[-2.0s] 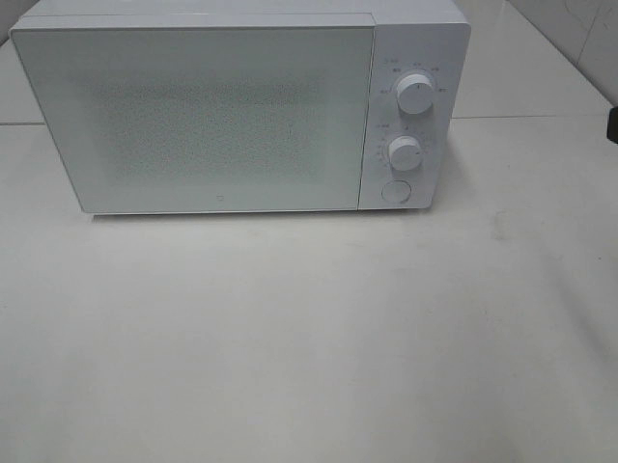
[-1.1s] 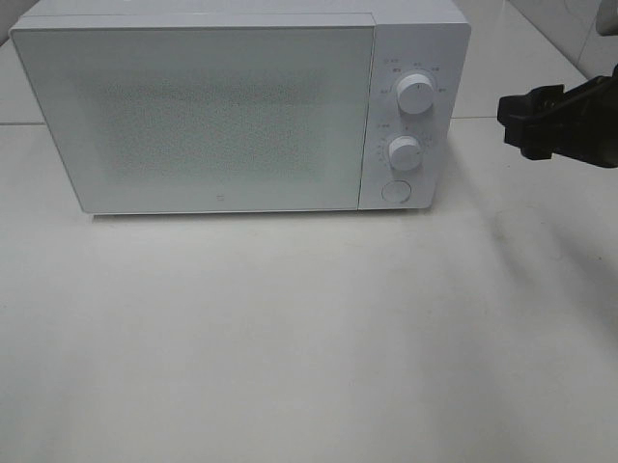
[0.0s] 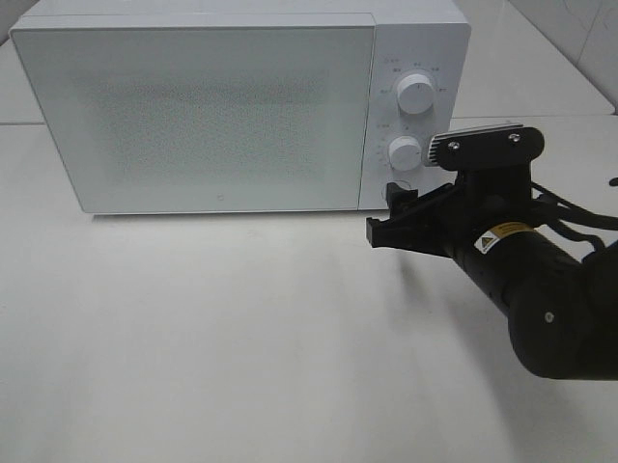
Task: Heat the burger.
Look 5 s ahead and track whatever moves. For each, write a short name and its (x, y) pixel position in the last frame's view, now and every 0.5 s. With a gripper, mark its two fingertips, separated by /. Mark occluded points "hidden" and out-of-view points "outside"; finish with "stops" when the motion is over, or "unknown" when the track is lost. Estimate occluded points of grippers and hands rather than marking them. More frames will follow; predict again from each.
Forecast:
white microwave door: (200, 119) (200, 119) (200, 119) (200, 119) (200, 119) (200, 119) (200, 119) (200, 121) (199, 127) (199, 133) (162, 183)
right gripper: (391, 188)/(398, 190) (386, 195)/(393, 196) (398, 192)/(402, 196) (406, 199)/(408, 205) (402, 207)/(403, 213) (397, 198)/(399, 204) (395, 193)/(396, 198) stops

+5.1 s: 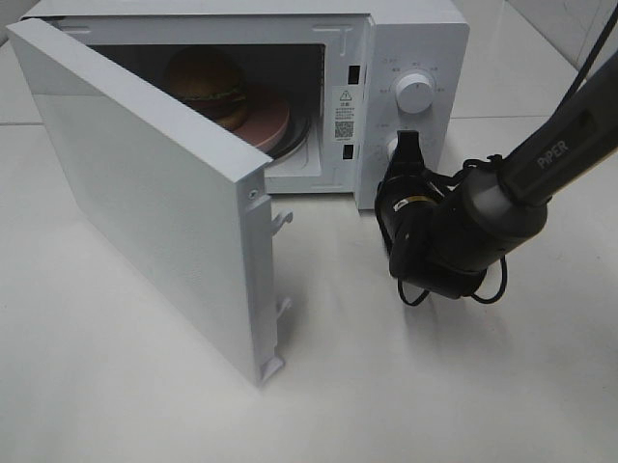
white microwave door: (156, 191) (142, 205) stops
right gripper: (393, 189)/(395, 194) (395, 186)/(397, 191) (406, 198)/(408, 204) (393, 228)/(396, 233) (384, 266)/(389, 272) (390, 289)/(397, 296) (416, 295)/(422, 305) (427, 291)/(432, 307) (410, 220)/(425, 246) (393, 191)/(402, 247) (361, 161)/(373, 221)

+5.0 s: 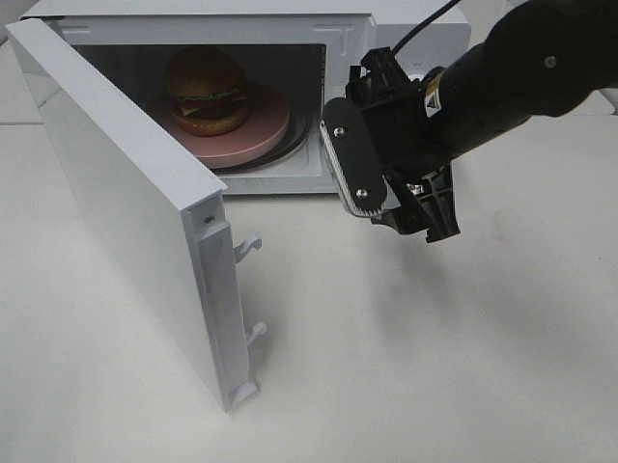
burger: (206, 91) (206, 91) (206, 91) (206, 91) (206, 91) (211, 89) (222, 87) (223, 95) (220, 107) (220, 119) (231, 133)
pink plate: (217, 124) (217, 124) (217, 124) (217, 124) (217, 124) (220, 123) (225, 123) (227, 133) (230, 144) (233, 158) (245, 173)
right gripper: (361, 161)/(373, 221) (323, 139)/(339, 198) (286, 132)/(304, 187) (265, 129)/(284, 181) (253, 128)/(271, 177) (248, 138)/(260, 167) (252, 144)/(257, 156) (261, 150)/(265, 162) (270, 159)/(274, 171) (278, 172)/(282, 184) (296, 187)/(300, 199)

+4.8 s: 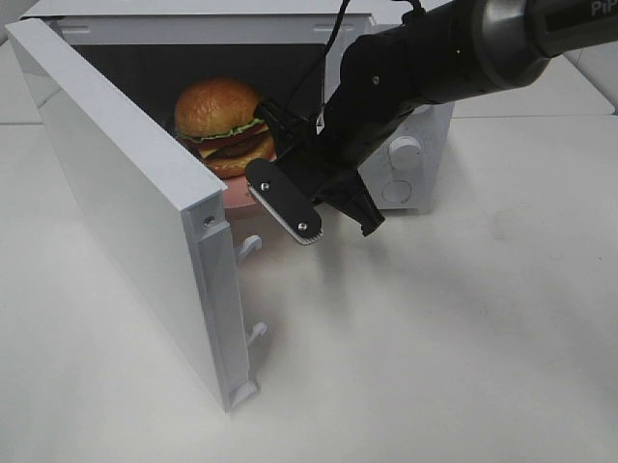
burger: (225, 127) (239, 143) (262, 150) (284, 156) (312, 167) (348, 182) (395, 208) (469, 208) (557, 195) (610, 194) hidden
pink plate: (238, 168) (255, 181) (279, 194) (303, 206) (331, 222) (366, 244) (422, 278) (496, 282) (579, 265) (614, 255) (616, 254)
right gripper: (287, 181)/(291, 193) (311, 196)/(315, 207) (337, 217)/(341, 229) (362, 238)/(367, 252) (393, 263)/(399, 277) (431, 293)/(439, 308) (488, 334)/(498, 352) (557, 346)/(570, 367) outside outside outside

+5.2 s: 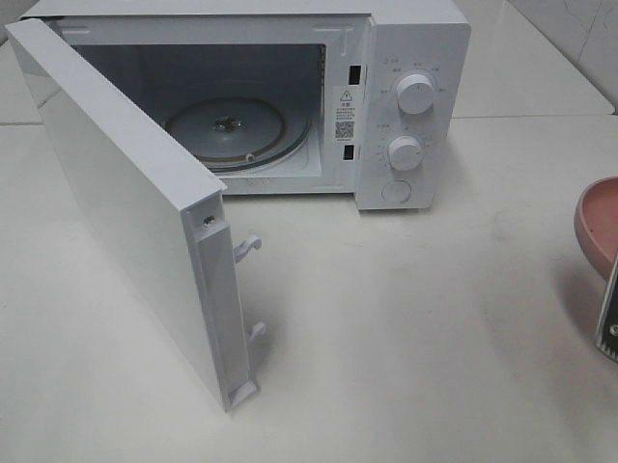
pink plate: (616, 255) (616, 267) hidden hidden (616, 318) stops
right gripper: outside (616, 326)/(616, 341) (608, 353)/(608, 367) (600, 365)/(594, 380) (600, 364)/(580, 383) (608, 340)/(570, 362) (614, 347)/(579, 366) outside outside outside outside

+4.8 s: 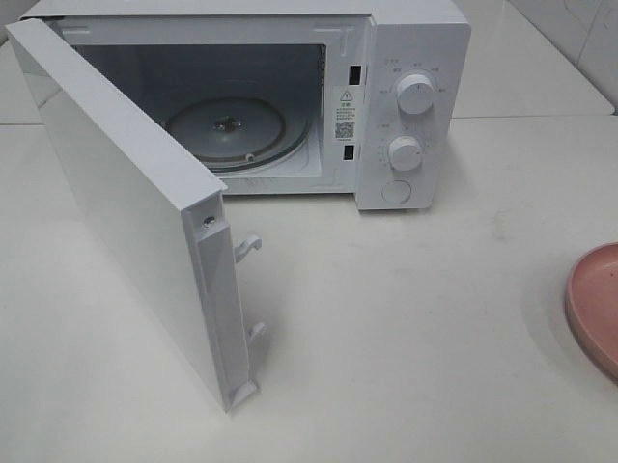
white microwave door: (142, 205) (142, 205) (142, 205) (142, 205) (142, 205) (142, 205) (142, 205) (142, 205) (142, 205) (151, 197) (173, 171)
left gripper: outside outside outside outside outside outside outside outside outside (48, 142)/(54, 152) (131, 141)/(137, 150)

